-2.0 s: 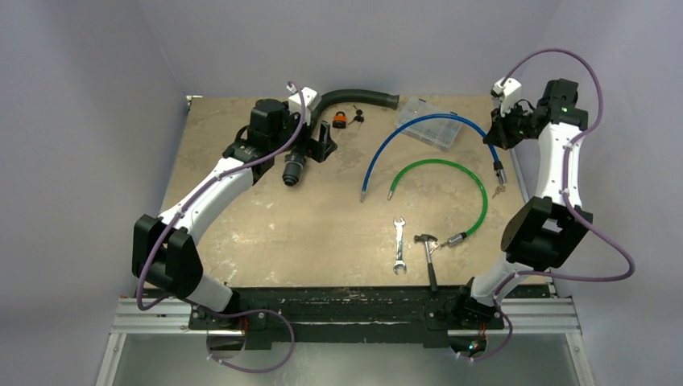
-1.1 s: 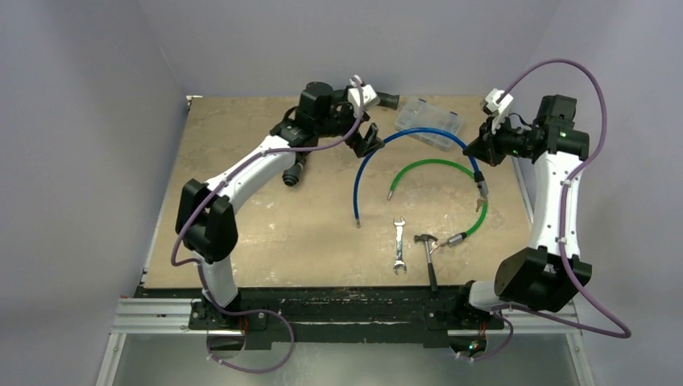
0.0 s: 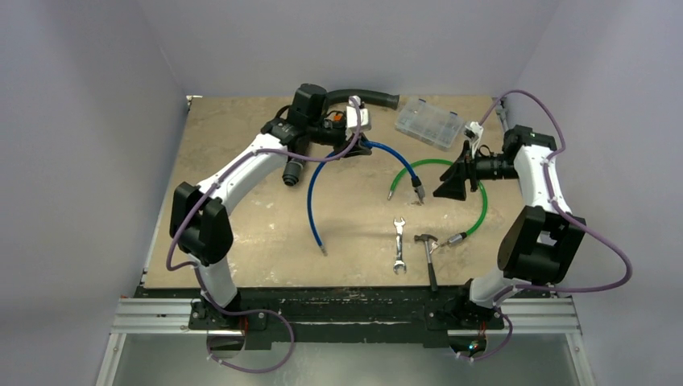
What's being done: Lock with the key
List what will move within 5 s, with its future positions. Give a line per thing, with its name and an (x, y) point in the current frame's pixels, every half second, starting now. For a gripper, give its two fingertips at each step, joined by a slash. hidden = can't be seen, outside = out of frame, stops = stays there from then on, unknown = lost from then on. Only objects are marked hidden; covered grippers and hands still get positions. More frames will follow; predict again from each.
blue cable lock: (366, 192) (366, 201) (365, 204) (366, 204) (369, 190) (371, 181) (372, 172) (368, 129) (366, 108) (368, 103) (369, 103)
small metal keys: (418, 203) (423, 224) (421, 228) (422, 225) (417, 210) (417, 203) (414, 198) (396, 188) (376, 179) (367, 173) (365, 173)
robot's left gripper: (373, 149)/(373, 152) (377, 161)/(377, 163) (378, 166)/(377, 169) (359, 140)/(365, 164) (310, 165)/(328, 180) (308, 192)/(322, 197) (326, 195)/(326, 195) (328, 133)/(328, 132) (335, 109)/(335, 108) (339, 113)/(339, 112) (342, 111)/(343, 110)
robot's right gripper: (433, 192)/(439, 179) (416, 204)/(418, 185) (407, 201)/(407, 196) (407, 195)/(407, 194) (408, 176)/(409, 174) (408, 168)/(409, 166) (408, 162)/(409, 160) (403, 148)/(404, 148) (392, 138)/(392, 138) (387, 134)/(387, 134) (385, 135)/(386, 136)

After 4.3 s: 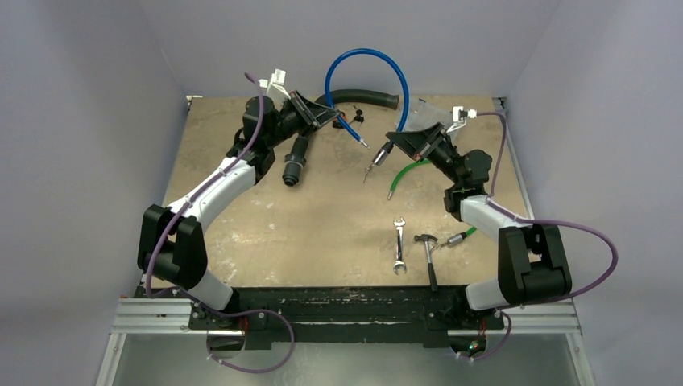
blue cable lock: (367, 103) (369, 103) (370, 103) (370, 103) (369, 104) (367, 107) (371, 112) (369, 118) (366, 132) (369, 143) (374, 135)
small metal keys: (367, 173) (366, 173) (365, 173) (365, 172) (364, 172) (366, 171) (373, 172) (375, 178) (375, 189) (377, 195) (376, 187)
robot's left gripper: (338, 113)/(338, 112) (340, 111)/(341, 111) (345, 114)/(346, 114) (344, 114)/(345, 114) (346, 116)/(347, 116) (342, 118)/(343, 117) (357, 134)/(358, 133) (349, 137)/(351, 136) (348, 153)/(351, 152) (349, 167)/(355, 164) (346, 156)/(357, 153)
robot's right gripper: (388, 134)/(389, 134) (387, 134)/(387, 134) (385, 135)/(385, 135) (386, 134)/(386, 134) (383, 135)/(383, 136) (380, 131)/(381, 132) (388, 137)/(388, 139) (382, 140)/(382, 141) (378, 154)/(379, 156) (385, 159)/(385, 160) (392, 148)/(392, 149)

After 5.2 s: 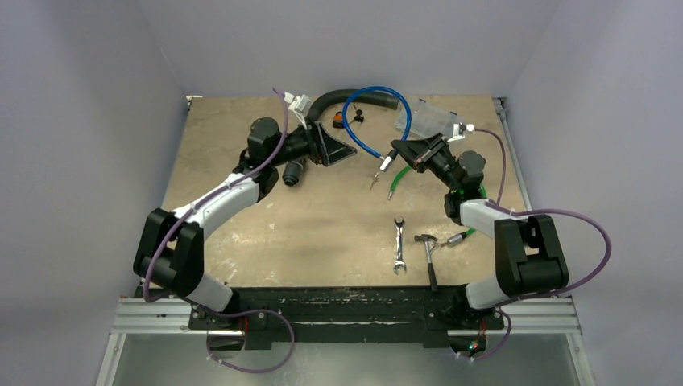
blue cable lock: (377, 126) (379, 111) (378, 107) (377, 104) (376, 101) (371, 102) (371, 99) (394, 88) (405, 96) (393, 115) (375, 129)
small metal keys: (375, 180) (377, 168) (376, 167) (375, 167) (374, 167) (374, 171) (376, 183) (380, 218) (384, 232) stops
robot's left gripper: (347, 146)/(356, 151) (365, 164)/(372, 171) (373, 158)/(378, 164) (379, 160)/(379, 160) (377, 161)/(377, 161) (377, 169)/(377, 169) (377, 170)/(377, 170) (371, 177)/(371, 178) (365, 187)/(370, 202) (345, 153)/(356, 162) (356, 140)/(359, 141)
robot's right gripper: (393, 142)/(393, 143) (396, 130)/(395, 131) (395, 128)/(395, 129) (396, 126)/(396, 127) (396, 124)/(395, 124) (394, 125)/(393, 126) (395, 125)/(394, 125) (406, 113)/(405, 113) (427, 122)/(427, 122) (422, 143)/(421, 143) (399, 153)/(399, 153)

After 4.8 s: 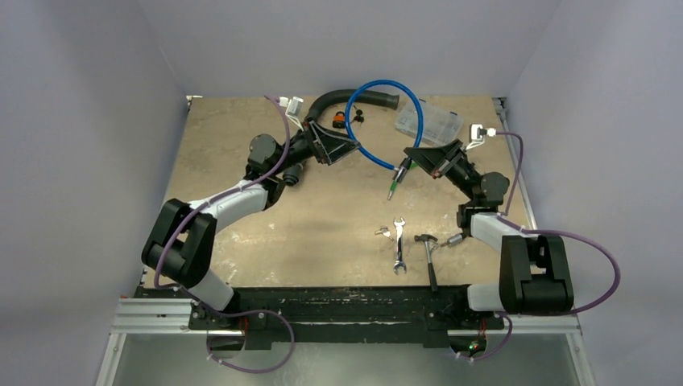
blue cable lock: (384, 127) (356, 132) (326, 142) (326, 144) (325, 150) (323, 158) (309, 154) (296, 143) (294, 125) (307, 125) (313, 131)
robot's left gripper: (354, 138)/(360, 143) (348, 137)/(349, 138) (323, 141)/(323, 141) (323, 145)/(324, 144) (323, 147)/(324, 147) (323, 153)/(324, 153) (306, 146)/(308, 146) (289, 143)/(292, 144) (291, 123)/(294, 124) (301, 125)/(303, 126) (305, 129)/(307, 130)
robot's right gripper: (406, 149)/(406, 150) (396, 156)/(397, 155) (395, 158)/(405, 152) (378, 215)/(384, 205) (376, 228)/(382, 216) (380, 235)/(385, 223) (384, 234)/(384, 233) (384, 232)/(384, 232) (382, 206)/(382, 206) (384, 230)/(390, 215) (381, 238)/(386, 224)

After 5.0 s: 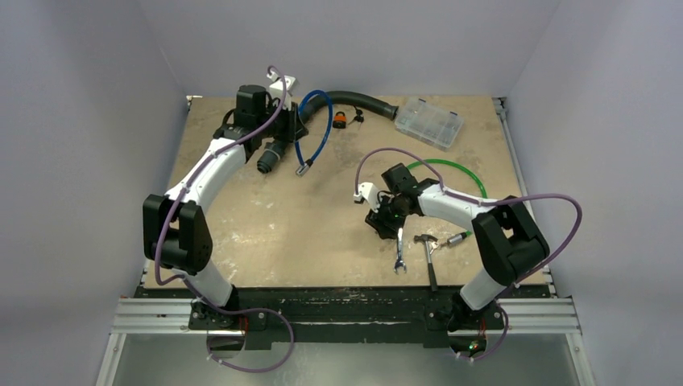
blue cable lock: (314, 131) (319, 138) (336, 156) (333, 163) (326, 163) stops
small metal keys: hidden (384, 230) (377, 180) (370, 165) (366, 161) (365, 161) (365, 166) stops
robot's left gripper: (305, 130)/(307, 131) (311, 137)/(313, 138) (328, 152)/(329, 152) (321, 162)/(323, 161) (307, 157)/(312, 155) (296, 149)/(317, 144) (279, 123)/(304, 125) (275, 123)/(301, 125) (287, 125)/(310, 135) stops
robot's right gripper: (381, 237)/(386, 224) (380, 227)/(380, 227) (377, 170)/(377, 170) (366, 161)/(366, 161) (362, 152)/(362, 152) (363, 153)/(363, 153) (362, 160)/(363, 159) (356, 167)/(367, 160) (412, 149)/(429, 135) (469, 178)/(488, 169) (471, 195)/(485, 189)

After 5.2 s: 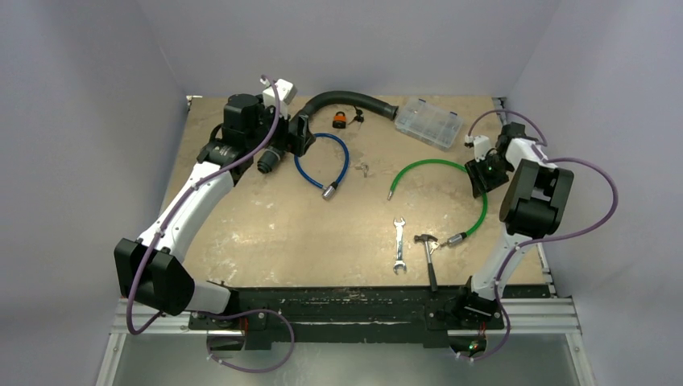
green cable lock: (439, 200) (438, 205) (437, 209) (439, 175) (432, 141) (390, 158) (374, 164) (360, 142) (353, 127) (355, 126) (357, 124)
small metal keys: (438, 246) (442, 251) (447, 256) (443, 231) (433, 203) (399, 223) (388, 226) (378, 193) (375, 176) (378, 182) (383, 181)
robot's left gripper: (288, 125)/(315, 137) (287, 125)/(314, 137) (287, 126)/(314, 137) (295, 127)/(320, 139) (321, 118)/(340, 135) (348, 131)/(365, 149) (358, 141)/(361, 144) (346, 128)/(347, 129) (338, 119)/(339, 120) (340, 111)/(340, 112) (340, 113)/(341, 114)
robot's right gripper: (474, 195)/(486, 190) (476, 195)/(482, 193) (479, 194)/(479, 194) (488, 145)/(488, 145) (483, 116)/(484, 116) (425, 124)/(426, 124) (415, 128)/(415, 127) (390, 152)/(406, 134) (397, 150)/(410, 135) (394, 155)/(399, 148) (395, 148)/(398, 140)

